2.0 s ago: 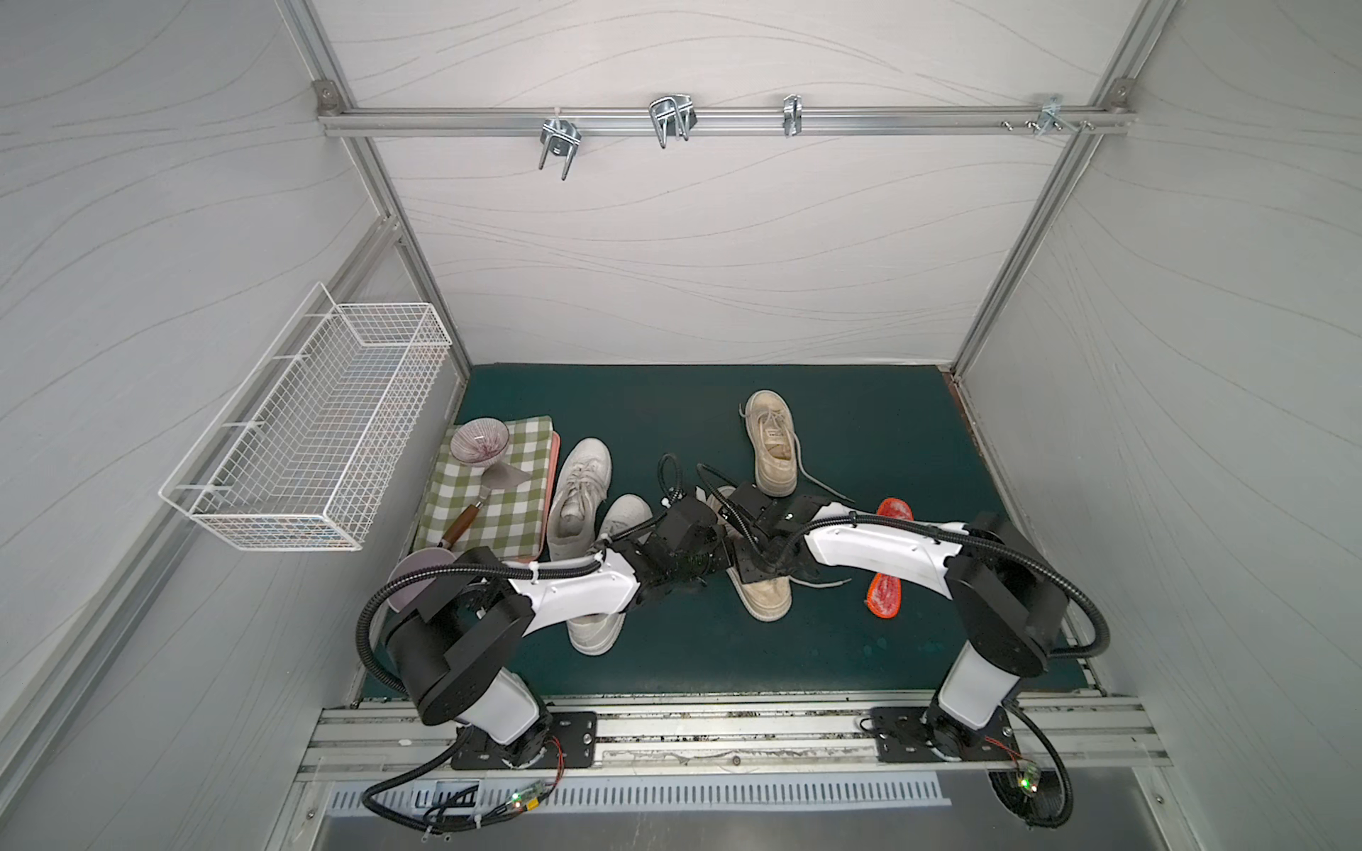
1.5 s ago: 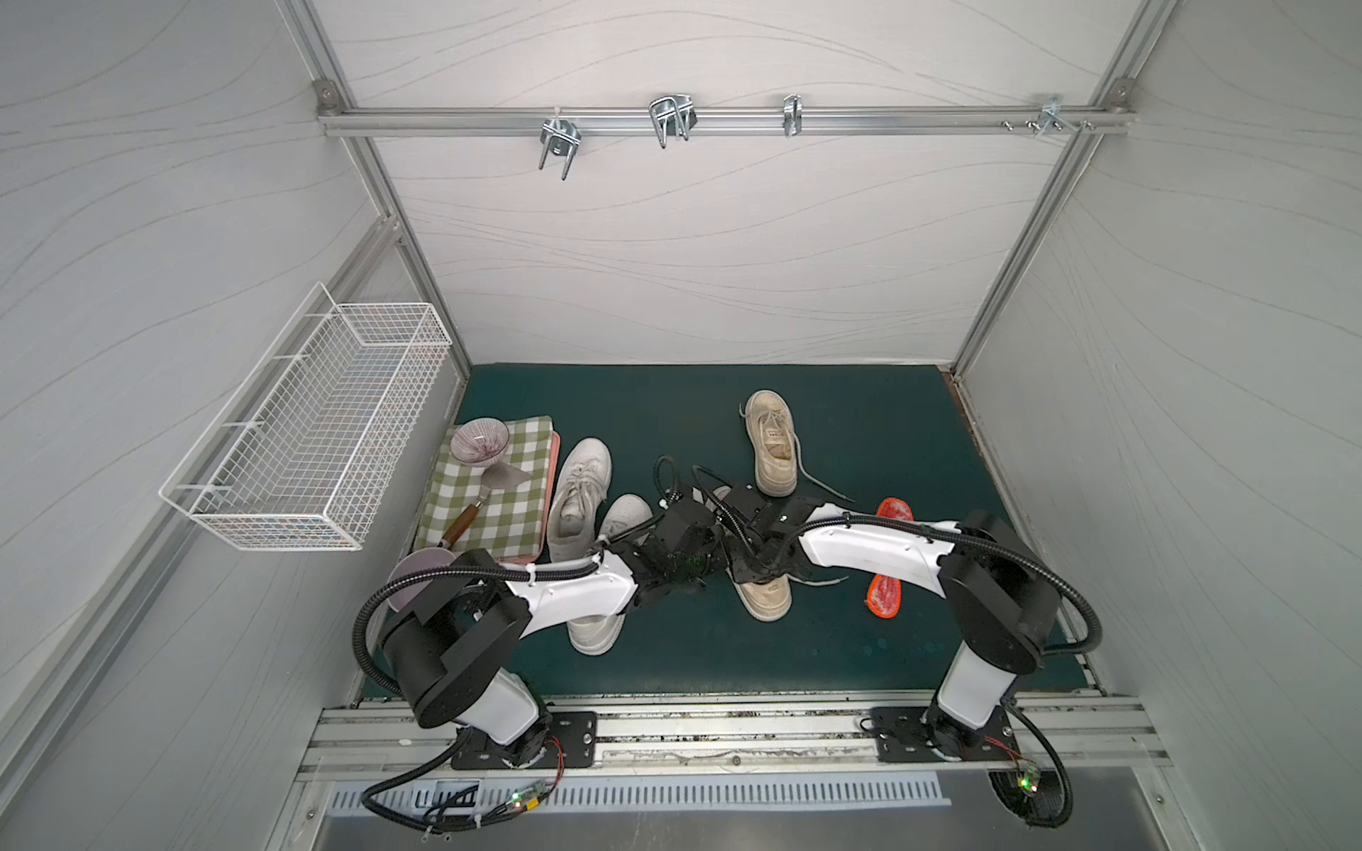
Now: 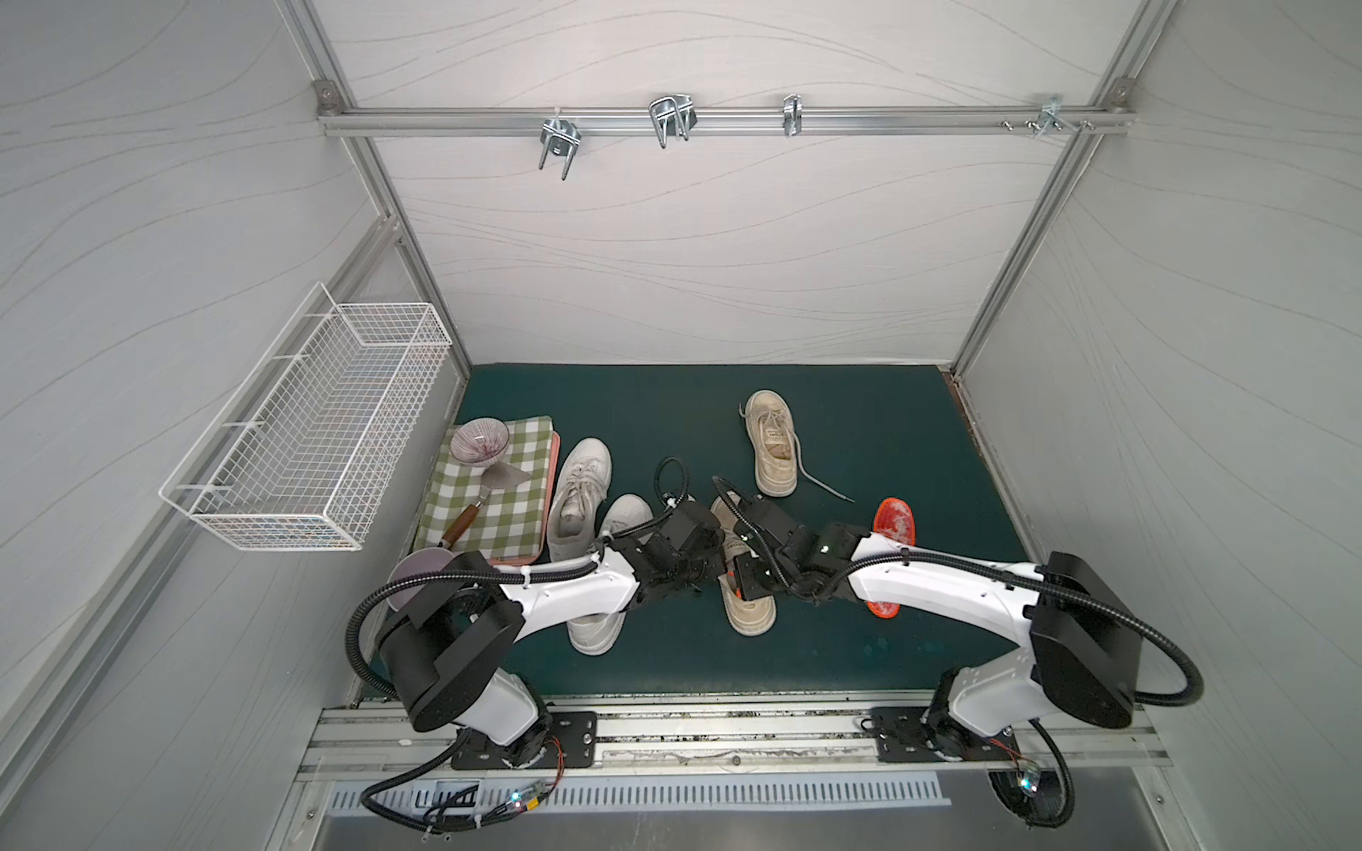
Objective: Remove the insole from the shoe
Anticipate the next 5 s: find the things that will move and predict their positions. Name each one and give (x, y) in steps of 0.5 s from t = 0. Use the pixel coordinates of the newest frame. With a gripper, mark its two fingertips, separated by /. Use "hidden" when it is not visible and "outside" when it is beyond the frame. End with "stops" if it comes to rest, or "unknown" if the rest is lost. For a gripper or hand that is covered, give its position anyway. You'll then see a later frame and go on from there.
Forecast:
beige sneaker: (741, 566) (748, 563) (757, 563) (762, 563) (765, 562) (768, 562) (768, 560) (734, 561) (724, 563) stops
red insole: (736, 562) (743, 557) (751, 554) (756, 555) (761, 555) (766, 555) (773, 553) (811, 526) (860, 513) (857, 528) (845, 544)
right gripper: (738, 589)/(736, 579) (746, 584)/(744, 574) (758, 581)/(755, 570) (765, 579)/(762, 568) (770, 576)/(766, 565) (775, 572)/(770, 562) (781, 564)/(777, 553) (821, 552)/(817, 542) (862, 529)/(860, 518) (853, 532)/(853, 521) (847, 543)/(849, 530)

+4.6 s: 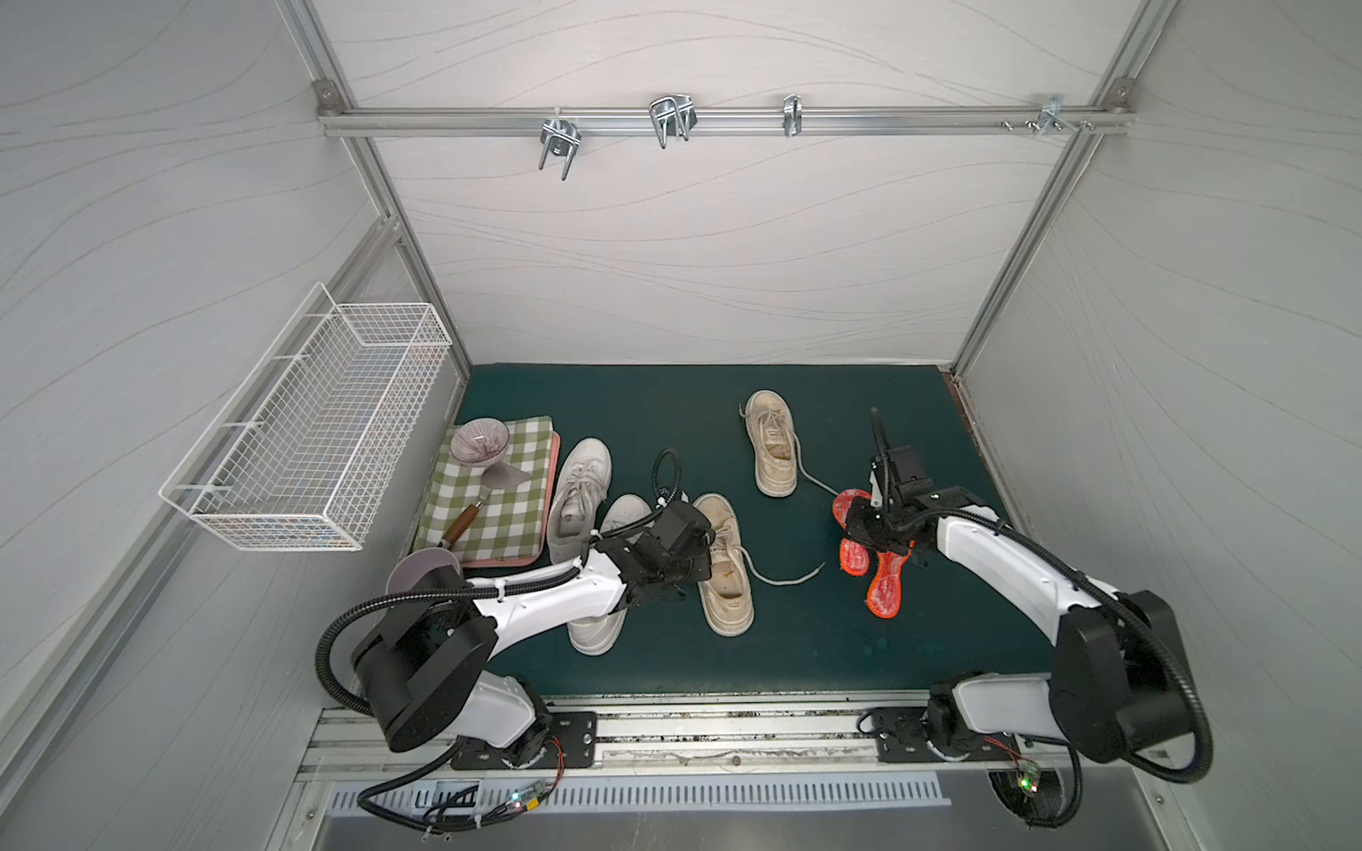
beige sneaker: (723, 564) (723, 564) (723, 564) (723, 564) (723, 564) (718, 553) (710, 499) (724, 459) (729, 449) stops
left gripper: (711, 568)/(700, 570) (711, 568)/(700, 570) (711, 568)/(700, 570) (711, 568)/(700, 570) (711, 568)/(700, 570) (707, 555)/(697, 557) (698, 498)/(687, 499) (714, 454)/(703, 455) (714, 443)/(695, 444) (663, 497)/(632, 501) (600, 591)/(572, 591)
right gripper: (849, 534)/(849, 523) (847, 545)/(849, 532) (836, 555)/(834, 545) (860, 554)/(859, 542) (882, 554)/(882, 542) (888, 556)/(887, 542) (861, 548)/(855, 527) (850, 567)/(839, 540) (847, 574)/(836, 545) (841, 577)/(830, 549) (834, 579)/(824, 553)

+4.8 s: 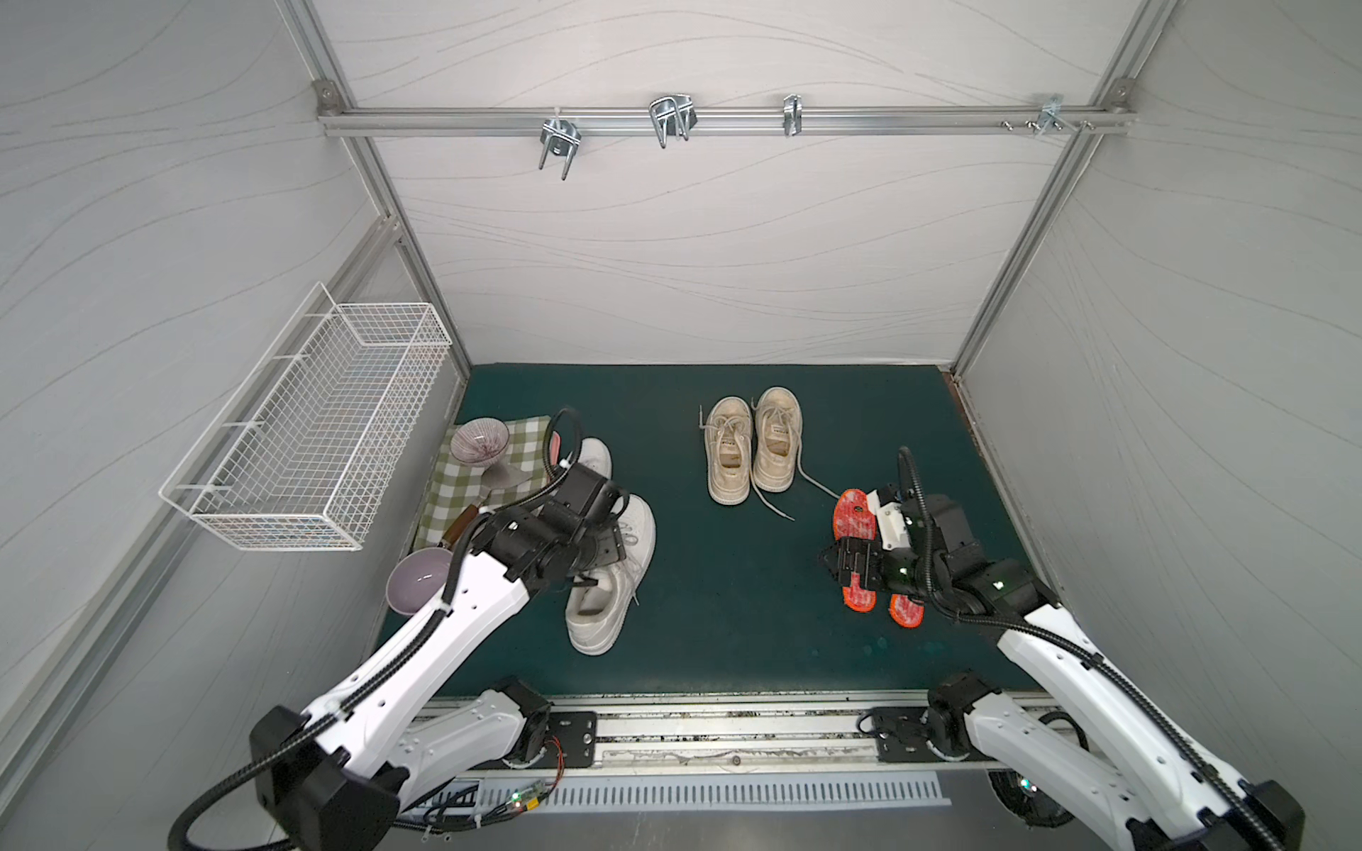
white sneaker: (609, 574) (609, 574) (626, 572) (685, 574) (700, 583) (701, 583) (707, 583) (715, 590) (718, 594) stops
left gripper: (604, 579)/(575, 583) (594, 608)/(568, 604) (621, 604)/(609, 606) (673, 608)/(660, 608) (683, 613)/(670, 613) (680, 606)/(659, 614) (687, 607)/(674, 609) (692, 611)/(679, 611) stops
right gripper: (834, 579)/(824, 553) (834, 579)/(824, 553) (832, 581)/(824, 555) (828, 585)/(817, 562) (807, 591)/(796, 570) (785, 586)/(775, 566) (767, 592)/(756, 571) (763, 602)/(750, 585) (775, 602)/(762, 584) (761, 605)/(751, 590) (753, 602)/(745, 588)

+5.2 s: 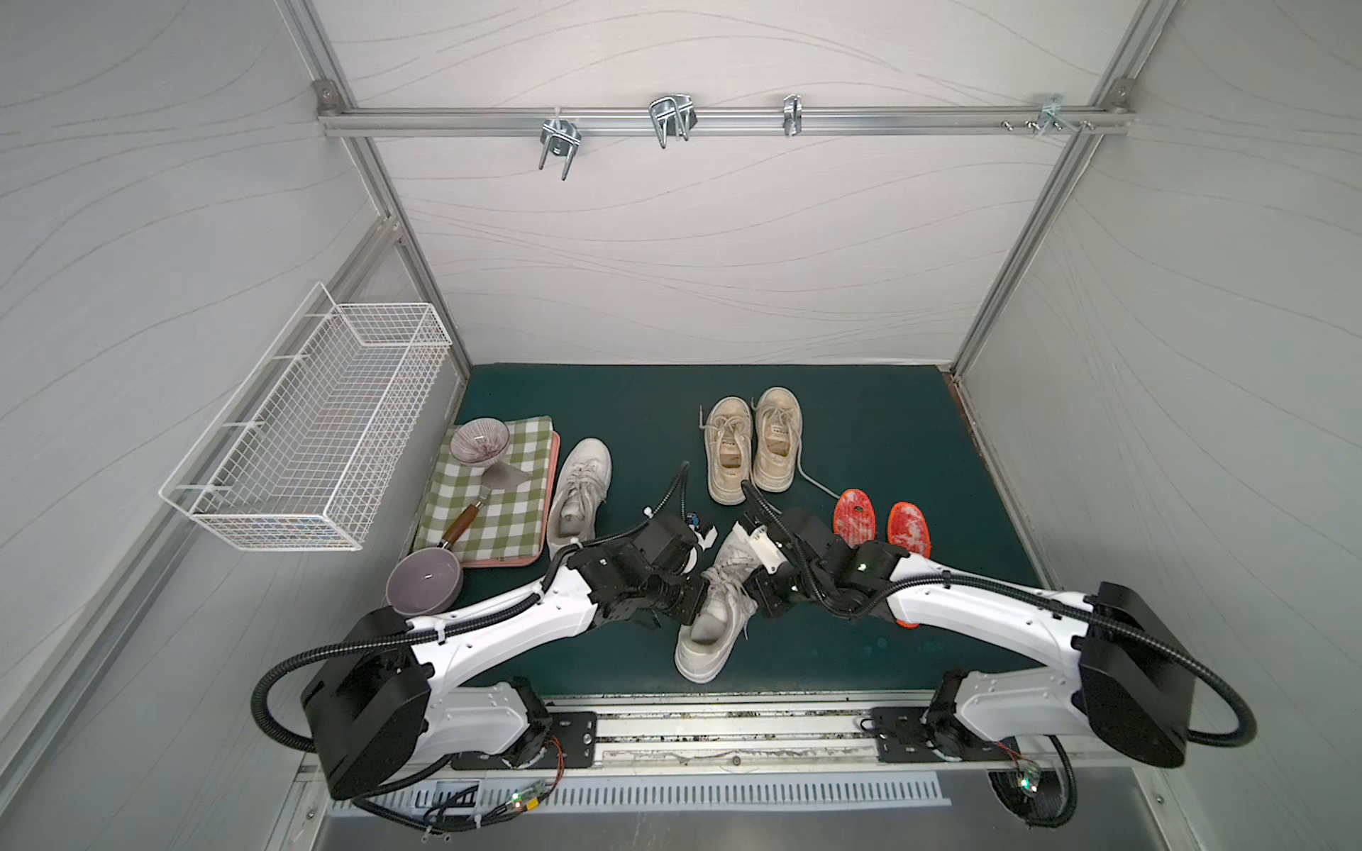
right gripper: (751, 598)/(743, 585) (752, 602)/(744, 588) (753, 606)/(744, 592) (753, 608)/(745, 594) (752, 605)/(744, 592) (766, 580)/(760, 572) (794, 569)/(788, 560) (822, 557)/(817, 549) (827, 559)/(821, 549) (768, 598)/(760, 583) (738, 623)/(727, 608)

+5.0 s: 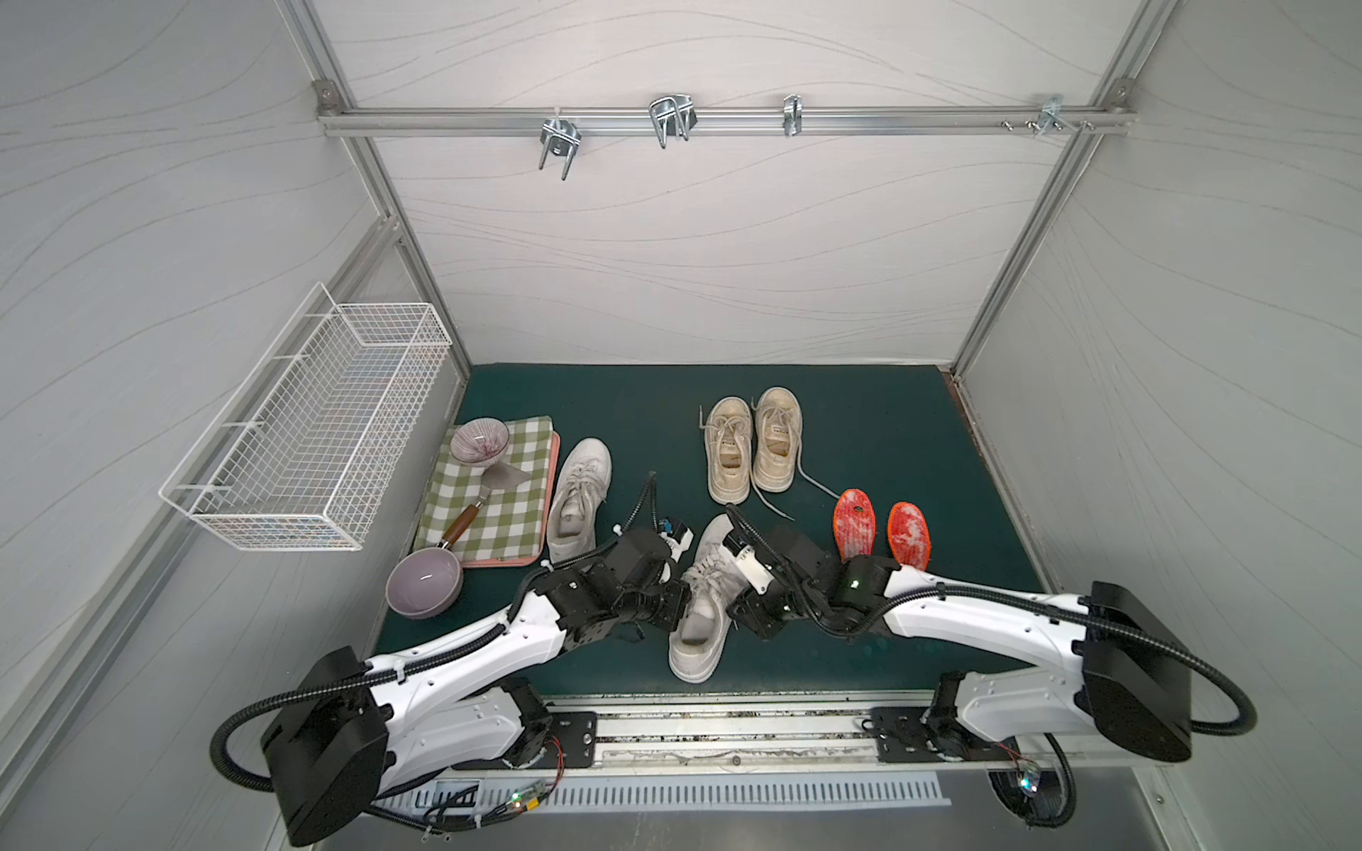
white sneaker: (707, 598) (707, 598) (707, 598) (705, 596) (682, 582) (673, 577) (679, 577) (706, 583) stops
left gripper: (681, 623)/(670, 623) (681, 623)/(670, 623) (681, 623)/(670, 623) (679, 625)/(669, 625) (662, 617)/(651, 617) (654, 615)/(644, 615) (660, 610)/(649, 610) (689, 610)/(678, 610) stops
right gripper: (738, 623)/(728, 608) (728, 615)/(717, 602) (733, 608)/(724, 597) (744, 606)/(738, 596) (784, 574)/(781, 563) (816, 557)/(812, 547) (801, 571)/(792, 550) (764, 585)/(751, 563) (739, 590)/(724, 567) (719, 593)/(702, 568) (714, 585)/(700, 567)

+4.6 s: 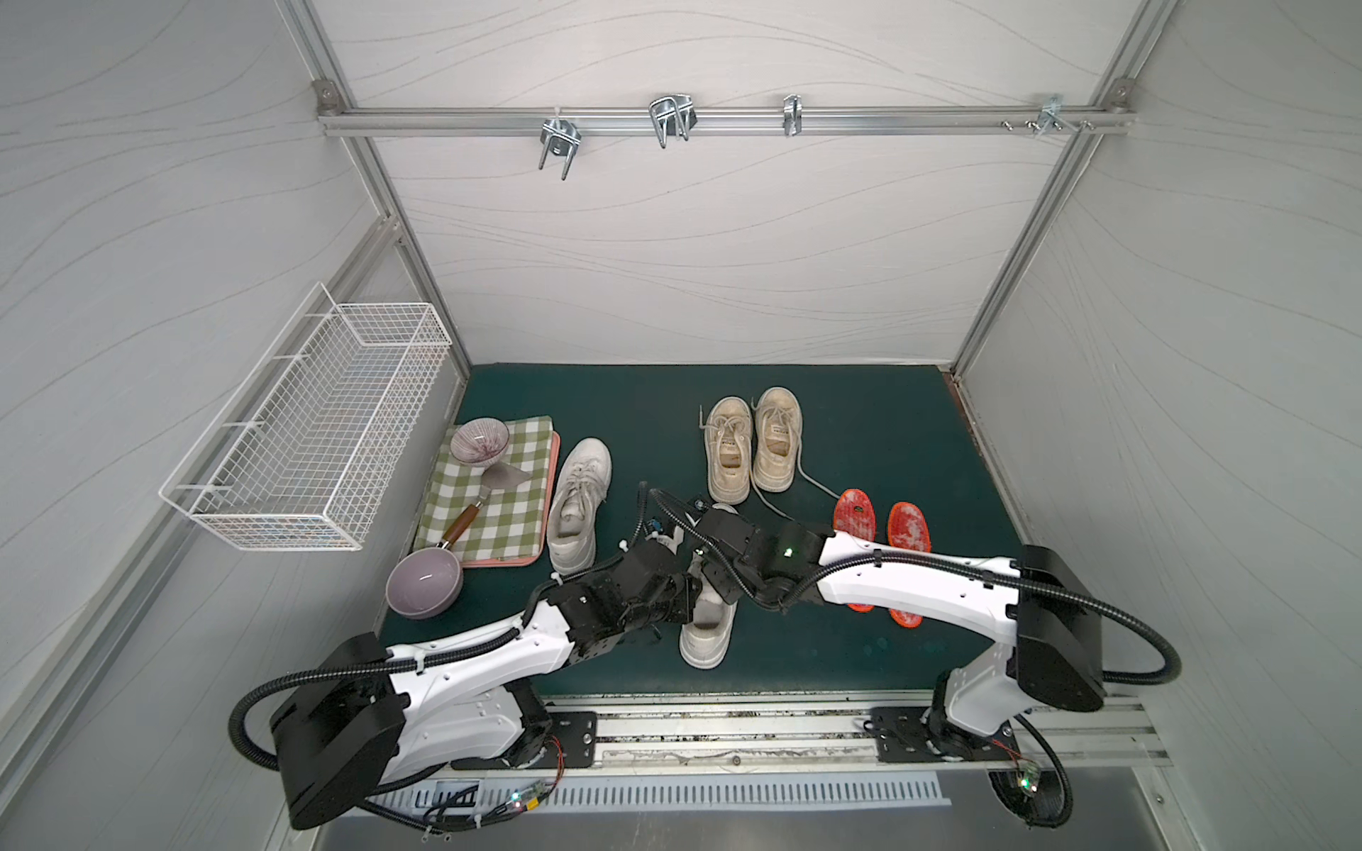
white sneaker: (713, 585) (714, 585) (715, 585) (715, 589) (715, 598) (702, 608) (683, 606) (666, 597) (686, 570) (711, 564) (713, 564)
left gripper: (694, 617)/(683, 617) (695, 617)/(684, 617) (696, 617)/(685, 617) (694, 619)/(683, 619) (689, 624)/(678, 622) (675, 636)/(664, 634) (651, 645)/(641, 643) (643, 631)/(632, 629) (675, 594)/(662, 596) (710, 589)/(698, 594) (709, 589)/(698, 594)
right gripper: (717, 591)/(700, 568) (713, 583)/(700, 567) (709, 575)/(700, 564) (718, 565)/(712, 557) (748, 551)/(741, 544) (777, 517)/(768, 504) (826, 500)/(807, 491) (820, 512)/(796, 503) (769, 583)/(756, 560) (768, 597)/(755, 574) (740, 584)/(726, 561)

